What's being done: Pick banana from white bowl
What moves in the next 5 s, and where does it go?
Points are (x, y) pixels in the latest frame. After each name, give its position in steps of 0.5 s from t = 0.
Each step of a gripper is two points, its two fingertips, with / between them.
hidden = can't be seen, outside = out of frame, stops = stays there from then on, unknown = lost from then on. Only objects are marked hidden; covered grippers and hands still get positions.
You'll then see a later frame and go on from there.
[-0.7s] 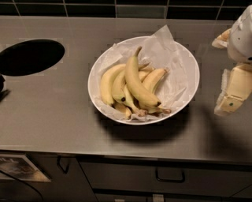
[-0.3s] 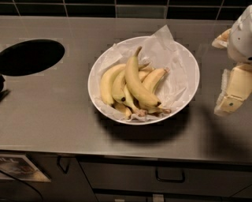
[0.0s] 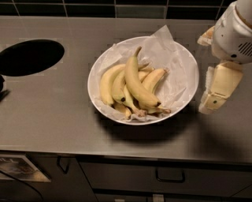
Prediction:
robot gripper: (203, 111)/(199, 42) (190, 106)/(186, 36) (171, 99)/(172, 36) (148, 92)/(158, 38) (138, 87)/(154, 38) (134, 85)/(152, 39) (128, 88)/(148, 45) (119, 88)/(144, 50) (114, 88)/(143, 52) (113, 88)/(142, 53) (116, 86)/(142, 56)

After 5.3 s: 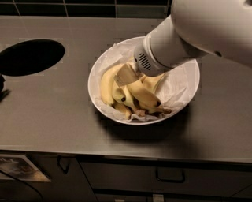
yellow banana: (137, 81) (137, 81) (137, 81) (137, 81) (137, 81) (137, 81) (137, 81) (137, 81) (137, 81) (141, 79) (148, 77)
robot gripper: (118, 84)/(143, 59) (119, 81)/(144, 60) (120, 78)/(144, 61) (119, 78)/(143, 62) (122, 79)/(144, 64) (124, 81)/(145, 67) (124, 82)/(145, 69) (123, 83)/(144, 71) (124, 83)/(142, 73) (128, 81)/(141, 74) (135, 77)/(147, 70)

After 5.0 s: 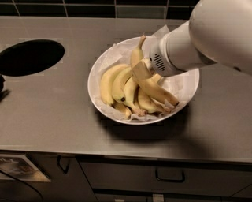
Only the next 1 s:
yellow banana: (148, 77) (151, 67) (149, 53)
robot gripper: (135, 77)/(147, 70) (137, 69)/(151, 62) (137, 56)/(151, 50)

